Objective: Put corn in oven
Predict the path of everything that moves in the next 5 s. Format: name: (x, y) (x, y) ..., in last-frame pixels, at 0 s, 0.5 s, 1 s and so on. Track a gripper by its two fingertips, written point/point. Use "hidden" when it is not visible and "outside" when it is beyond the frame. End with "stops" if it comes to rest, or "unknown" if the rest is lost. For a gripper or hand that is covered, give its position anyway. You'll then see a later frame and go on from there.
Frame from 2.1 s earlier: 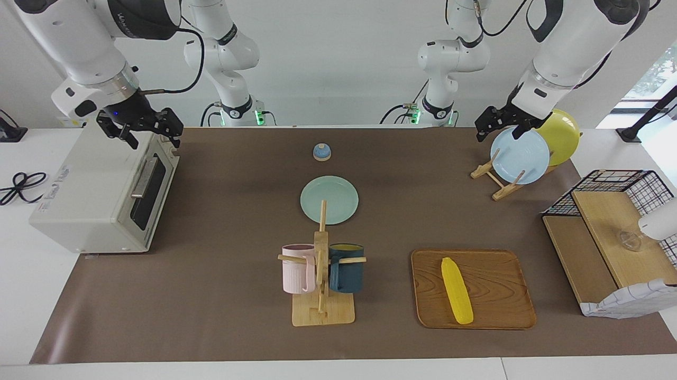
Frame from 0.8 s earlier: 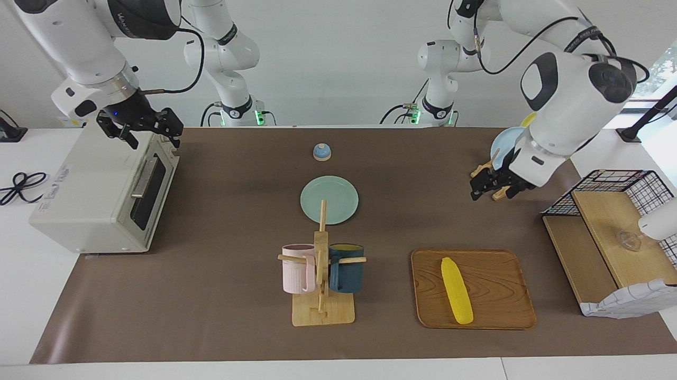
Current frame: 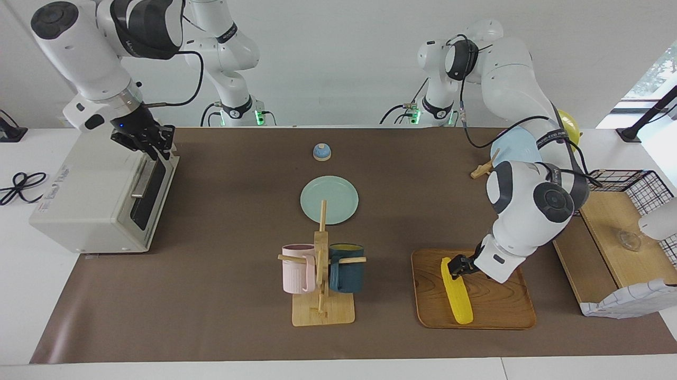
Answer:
yellow corn cob: (456, 290) (456, 290) (456, 290) (456, 290) (456, 290) (450, 251) (376, 197) (340, 191) (334, 196) stops
oven door with glass window: (152, 192) (152, 192) (152, 192) (155, 193) (159, 194) (175, 201) (183, 206) stops
robot's left gripper: (457, 276)/(490, 275) (451, 287)/(482, 285) (446, 292)/(477, 290) (445, 295)/(470, 294) (449, 296)/(466, 295) (443, 254)/(462, 253) (367, 197)/(384, 197) (327, 189)/(343, 190) (325, 198)/(340, 199) (320, 197)/(346, 198) (351, 198)/(381, 197)
robot's right gripper: (154, 157)/(166, 157) (150, 167)/(150, 167) (144, 168)/(144, 168) (145, 169)/(145, 169) (166, 175)/(167, 175) (203, 198)/(204, 198) (213, 207)/(213, 207) (222, 207)/(223, 207) (228, 208)/(230, 208) (224, 209)/(240, 207) (242, 200)/(259, 198)

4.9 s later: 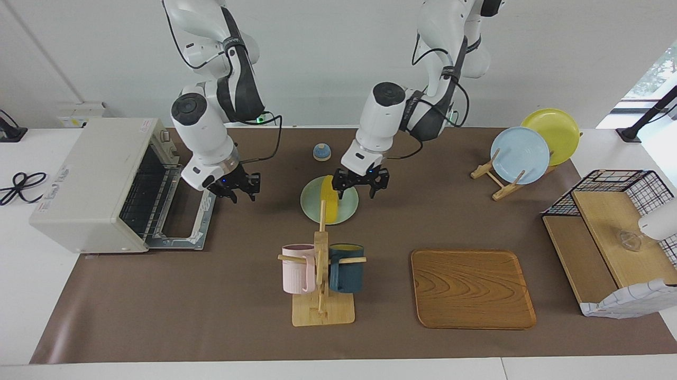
yellow corn cob: (330, 199) (330, 199) (330, 199) (329, 199) (326, 200) (301, 201) (244, 196) (181, 196) (163, 202) (149, 202) (142, 198)
pale green plate: (329, 199) (329, 199) (329, 200) (328, 200) (326, 201) (302, 201) (245, 195) (186, 193) (163, 199) (149, 200) (144, 197)
robot's left gripper: (342, 198)/(371, 197) (412, 203)/(443, 199) (455, 183)/(486, 178) (460, 168)/(492, 163) (463, 156)/(497, 152) (460, 150)/(493, 147) stops
robot's right gripper: (236, 201)/(253, 199) (309, 187)/(325, 186) (351, 204)/(368, 204) (352, 208)/(366, 208) (354, 201)/(355, 201) (337, 198)/(338, 198) (271, 195)/(272, 195) (217, 186)/(218, 186) (193, 197)/(194, 197) (174, 193)/(175, 193) (172, 192)/(174, 192)

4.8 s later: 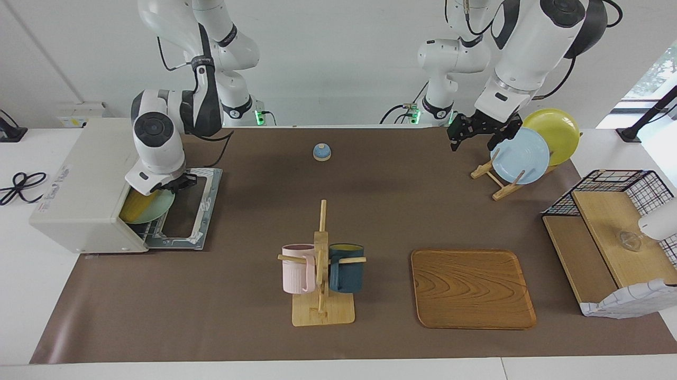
oven door with glass window: (185, 208) (185, 208) (185, 208) (185, 208) (185, 208) (185, 208) (185, 208) (184, 207) (176, 201) (163, 196) (153, 193)
robot's right gripper: (173, 192)/(174, 192) (164, 194)/(177, 193) (176, 189)/(190, 188) (213, 200)/(213, 200) (222, 203)/(222, 203) (223, 204)/(224, 204) (220, 205)/(220, 205) (216, 205)/(217, 205) (207, 200)/(208, 200) (172, 184)/(172, 184) (151, 171)/(151, 171)

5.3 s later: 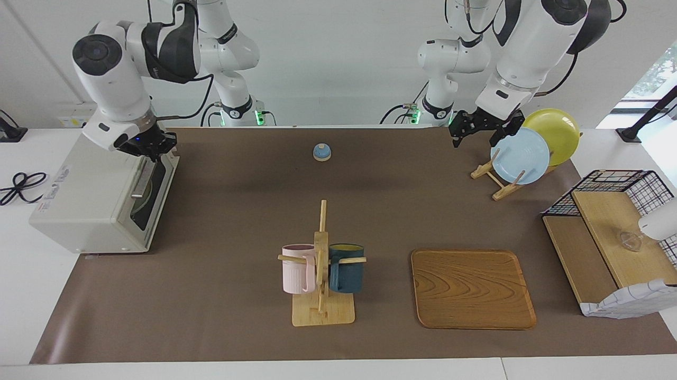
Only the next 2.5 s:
robot's right gripper: (154, 159)/(157, 159) (143, 149)/(175, 144) (139, 147)/(179, 143) (146, 144)/(185, 142) stops

